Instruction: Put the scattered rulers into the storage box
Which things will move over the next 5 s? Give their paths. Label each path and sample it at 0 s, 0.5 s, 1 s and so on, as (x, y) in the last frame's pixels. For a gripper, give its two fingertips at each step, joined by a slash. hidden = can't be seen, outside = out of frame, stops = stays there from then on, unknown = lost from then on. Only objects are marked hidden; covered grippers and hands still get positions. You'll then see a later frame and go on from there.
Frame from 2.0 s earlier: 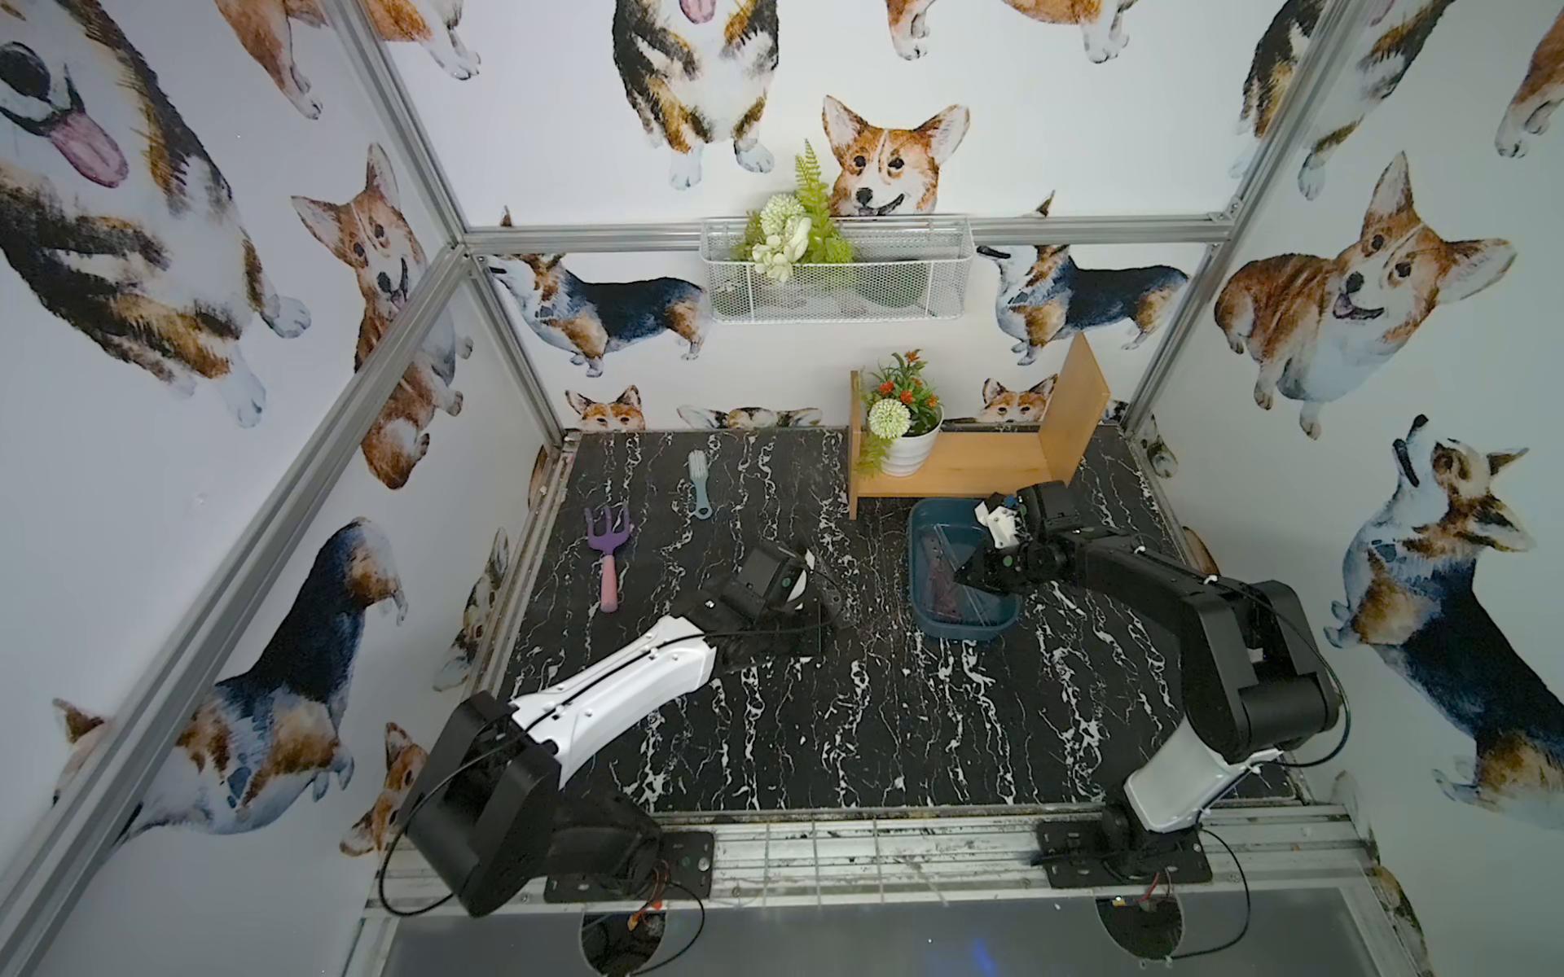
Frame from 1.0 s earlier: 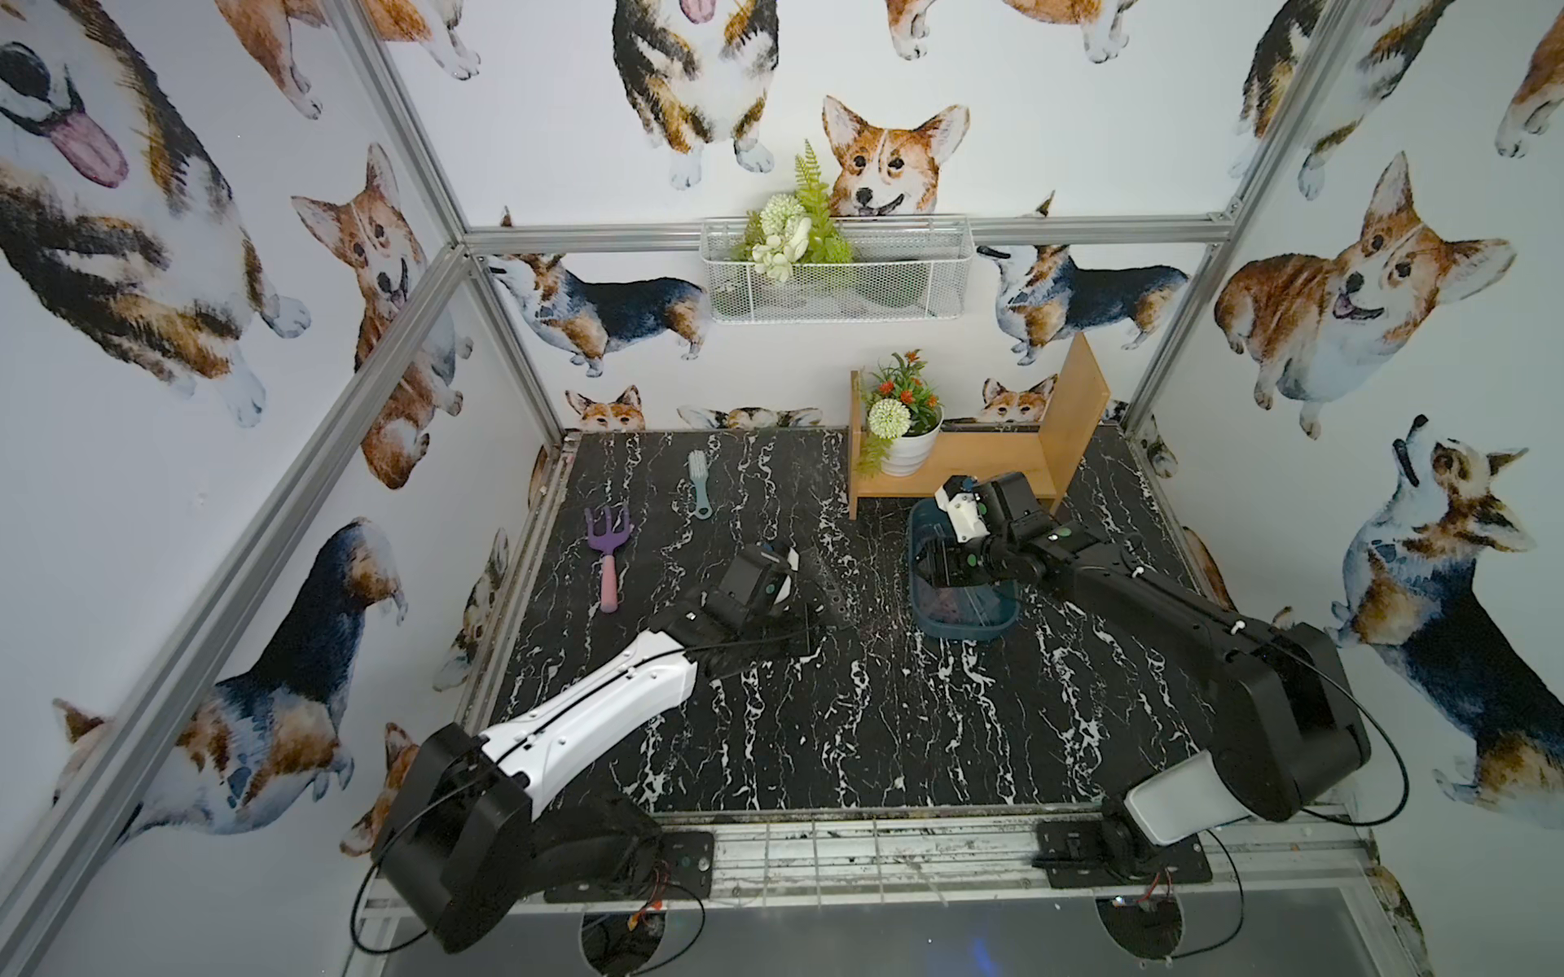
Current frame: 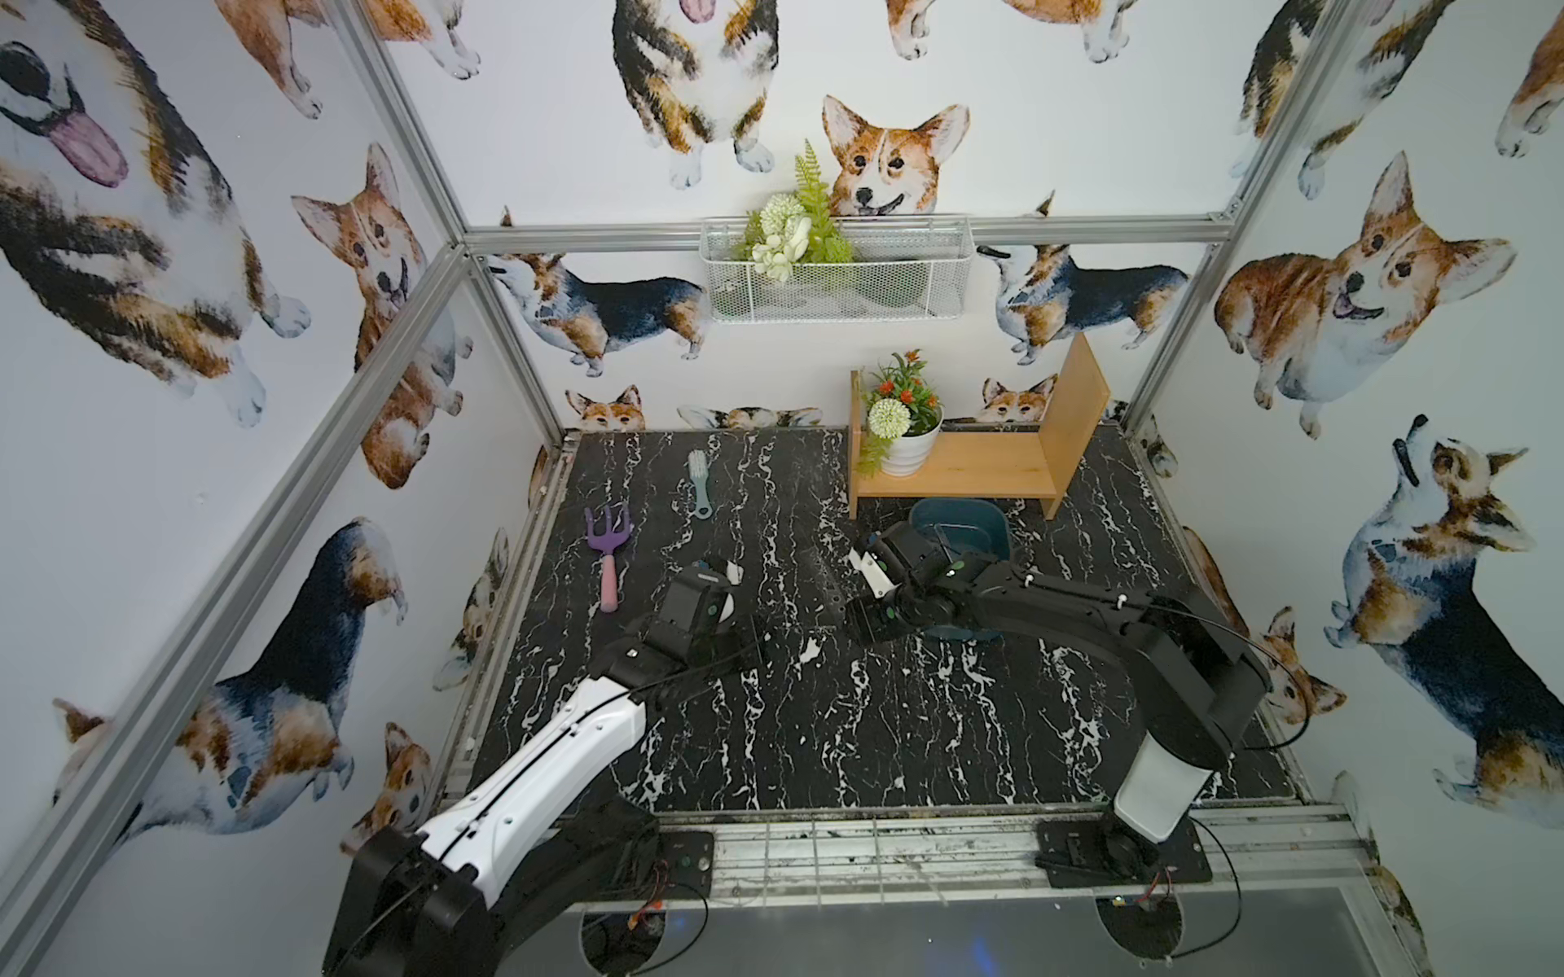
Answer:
left gripper: (760, 664)/(762, 645) (750, 664)/(753, 645) (750, 664)/(753, 645) (753, 669)/(755, 650) (753, 672)/(755, 652) (757, 676)/(759, 657) (765, 684)/(767, 665) (778, 687)/(778, 667) (779, 689)/(779, 670) (782, 692)/(782, 673) (797, 699)/(797, 681)
right gripper: (850, 637)/(845, 623) (848, 652)/(843, 637) (841, 667)/(836, 652) (828, 706)/(821, 691) (824, 733)/(814, 718) (841, 735)/(829, 720) (855, 712)/(845, 697) (862, 705)/(852, 690) stops

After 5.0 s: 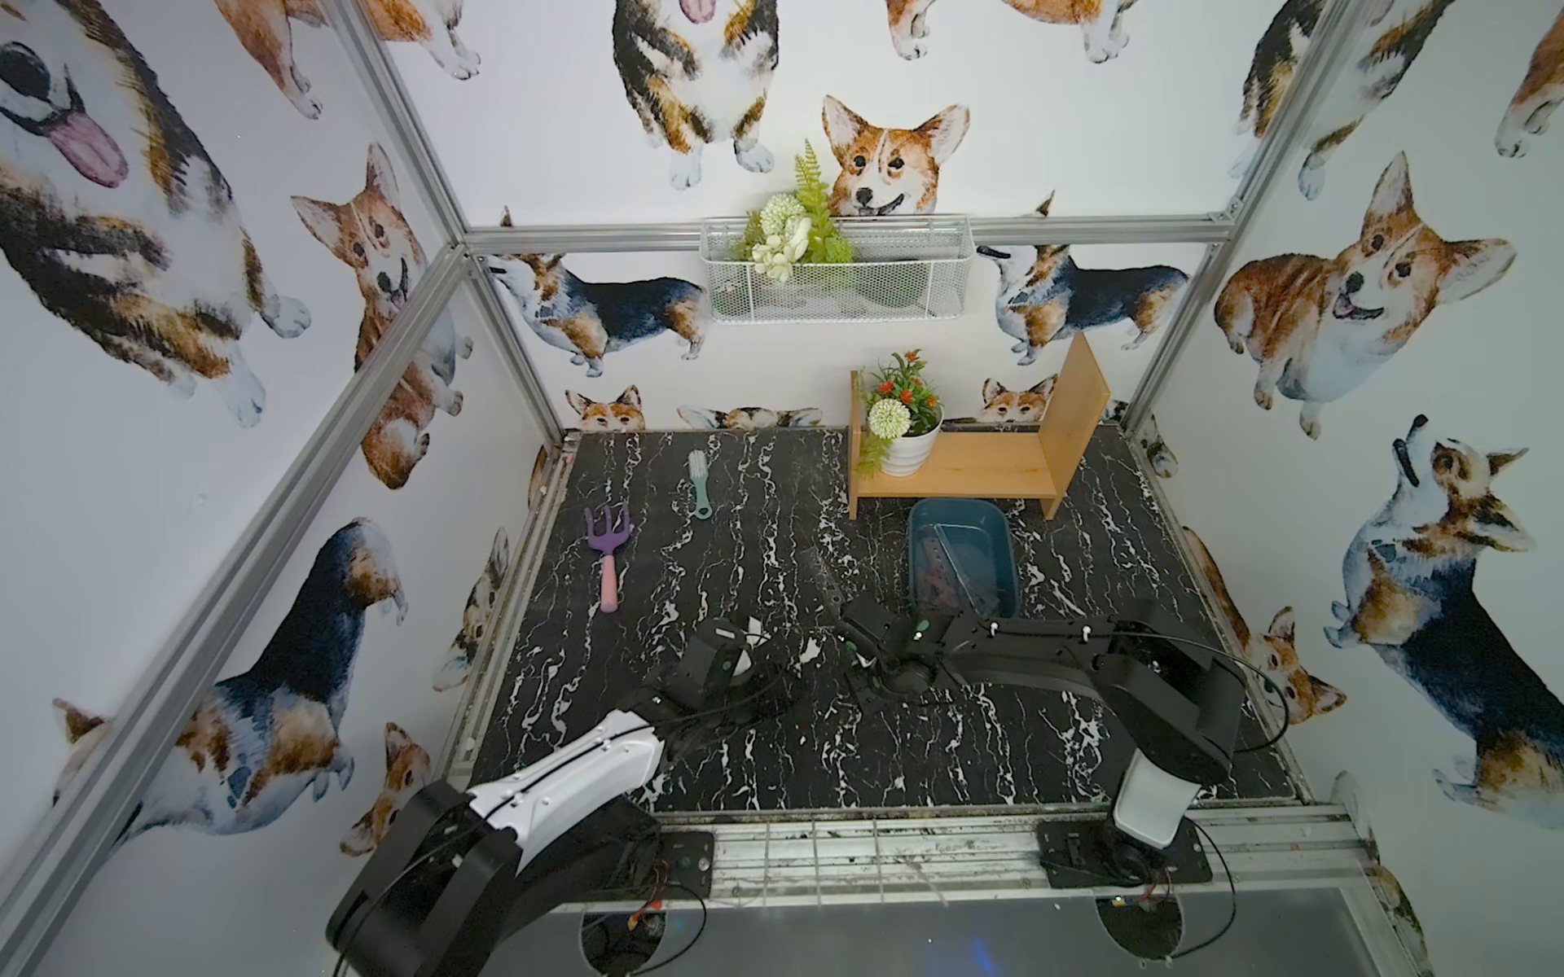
translucent pink triangle ruler: (855, 686) (855, 686) (855, 686) (855, 686) (855, 686) (855, 686) (856, 686) (862, 686) (870, 682) (882, 666) (894, 647)
left gripper: (797, 699)/(797, 681) (828, 703)/(826, 689) (833, 699)/(831, 684) (817, 699)/(815, 684) (805, 705)/(803, 690) (812, 710)/(810, 696) (829, 707)/(827, 693) (847, 702)/(842, 689) (854, 697)/(849, 687) (865, 673)/(861, 665) (877, 645)/(875, 638)
right gripper: (863, 701)/(853, 686) (865, 701)/(855, 686) (863, 699)/(853, 684) (857, 701)/(847, 686) (850, 700)/(841, 685) (851, 702)/(841, 688) (854, 698)/(845, 684) (861, 692)/(854, 682) (872, 680)/(867, 672) (892, 658)/(890, 651) (914, 635)/(914, 628)

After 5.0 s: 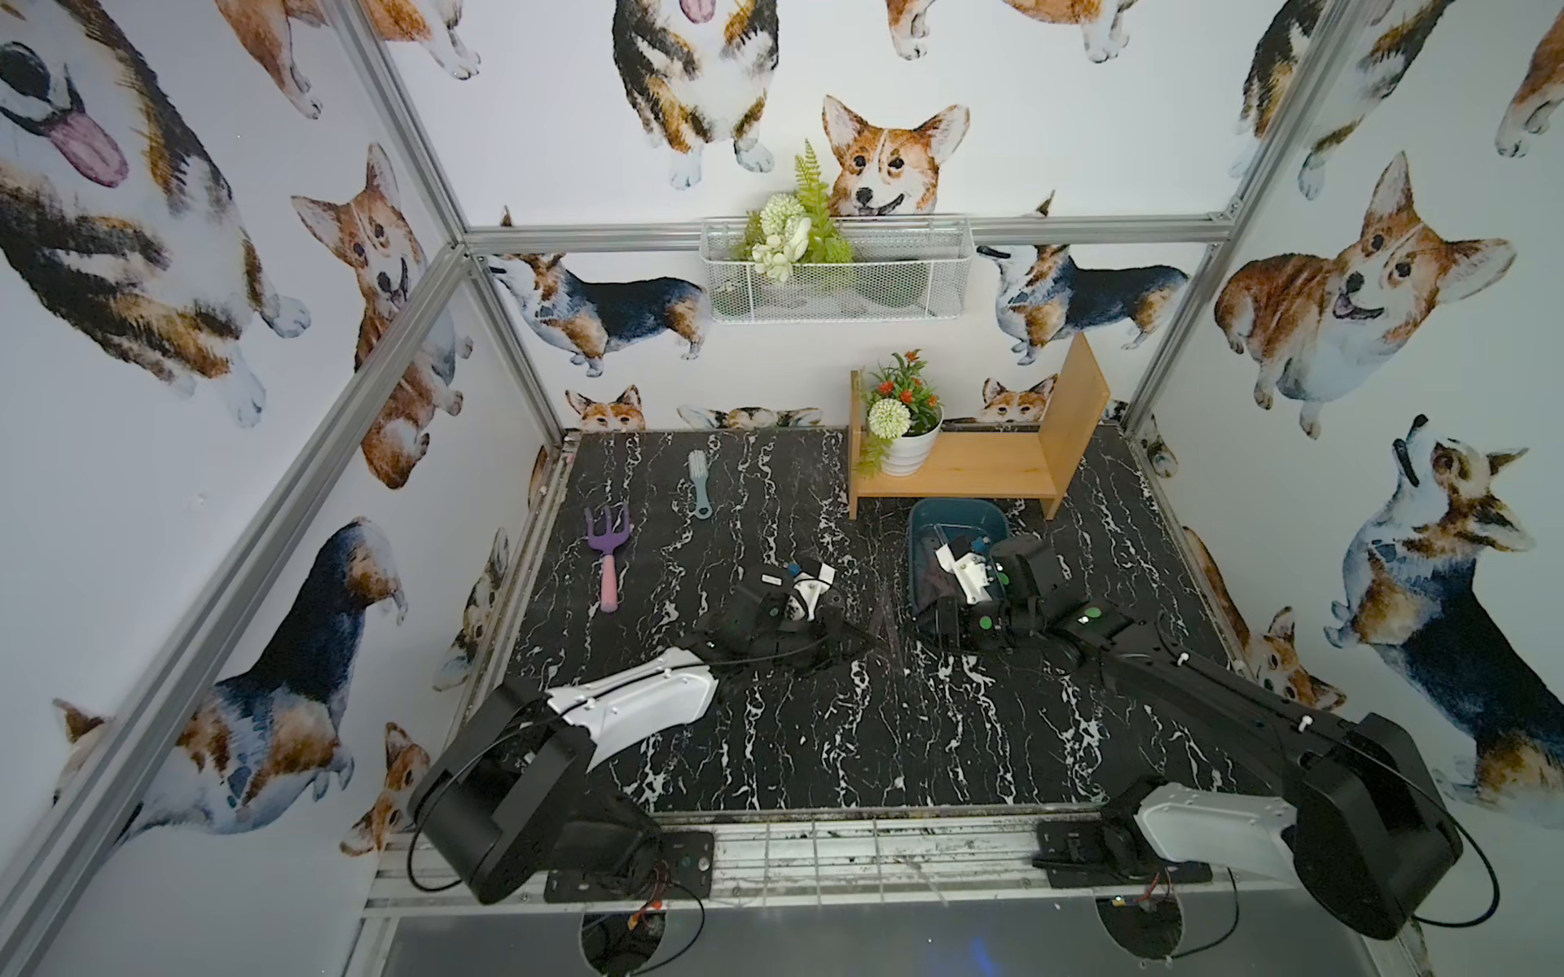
translucent pink triangle ruler: (894, 647) (896, 635) (893, 626) (890, 621) (928, 584) (948, 570) (947, 577) stops
left gripper: (877, 645)/(875, 637) (883, 633)/(880, 625) (879, 628)/(876, 615) (865, 630)/(860, 602) (835, 609)/(822, 586) (799, 608)/(789, 584) (790, 618)/(782, 594) (789, 620)/(782, 596) (789, 624)/(782, 600) (782, 620)/(774, 595) (772, 613)/(765, 588)
right gripper: (914, 635)/(914, 628) (907, 626)/(907, 619) (903, 622)/(903, 615) (900, 618)/(900, 611) (937, 588)/(937, 581) (958, 573)/(958, 566) (956, 581)/(956, 574) (948, 592)/(948, 582) (944, 594)/(944, 578) (935, 589)/(934, 571) (924, 583)/(921, 564)

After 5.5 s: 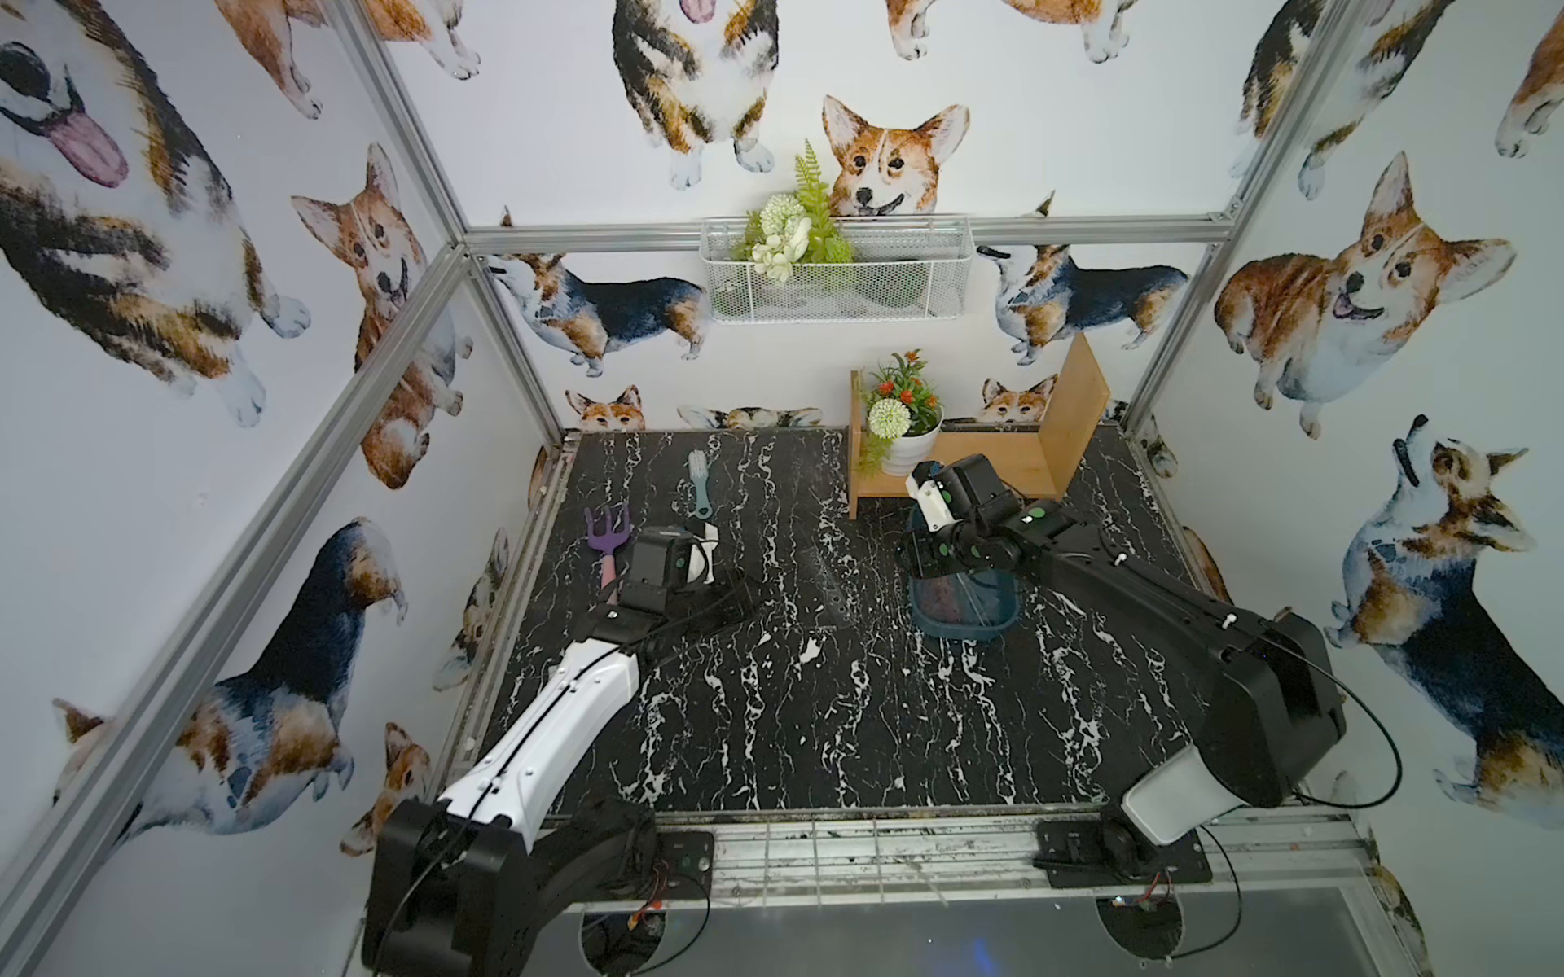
clear straight ruler: (824, 584) (824, 584) (824, 584) (824, 584) (826, 586) (832, 603) (835, 618) stops
left gripper: (762, 606)/(755, 581) (747, 617)/(739, 592) (738, 625)/(731, 601) (738, 630)/(731, 606) stops
right gripper: (914, 576)/(909, 557) (857, 586)/(849, 565) (826, 592)/(817, 571) (826, 593)/(818, 575) (832, 596)/(825, 578) (846, 623)/(837, 606) (837, 655)/(828, 638) (858, 620)/(842, 606) (854, 623)/(834, 611) (841, 641)/(820, 629) (830, 649)/(808, 637)

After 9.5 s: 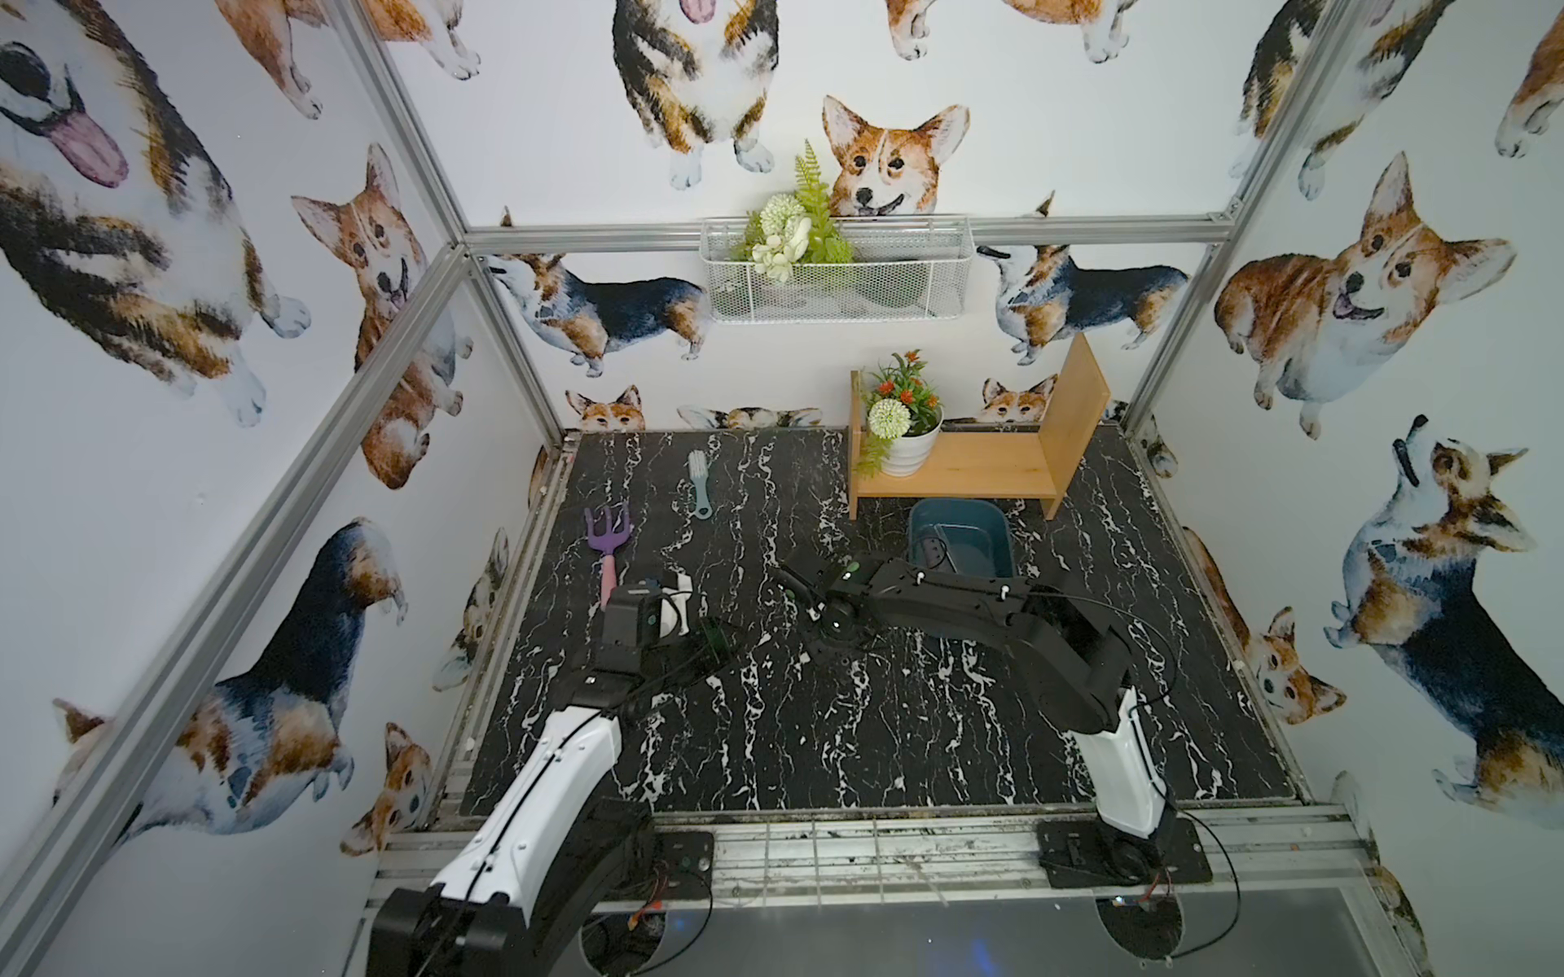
clear straight ruler: (838, 620) (838, 620) (838, 620) (838, 620) (838, 620) (838, 620) (838, 620) (840, 622) (826, 612) (805, 597) (790, 594)
left gripper: (740, 650)/(733, 625) (740, 650)/(733, 625) (740, 650)/(733, 625) (740, 650)/(733, 625) (740, 650)/(733, 625) (740, 650)/(733, 625) (740, 650)/(733, 625) (740, 640)/(731, 615) (757, 617)/(738, 595) (770, 603)/(744, 581) (783, 592)/(753, 573)
right gripper: (828, 650)/(809, 637) (828, 655)/(811, 642) (828, 655)/(811, 642) (827, 655)/(810, 642) (824, 655)/(809, 642) (824, 655)/(811, 644) (824, 652)/(816, 645) (846, 648)/(841, 641) (825, 633)/(822, 625) (804, 619)/(803, 611) (792, 617)/(792, 610)

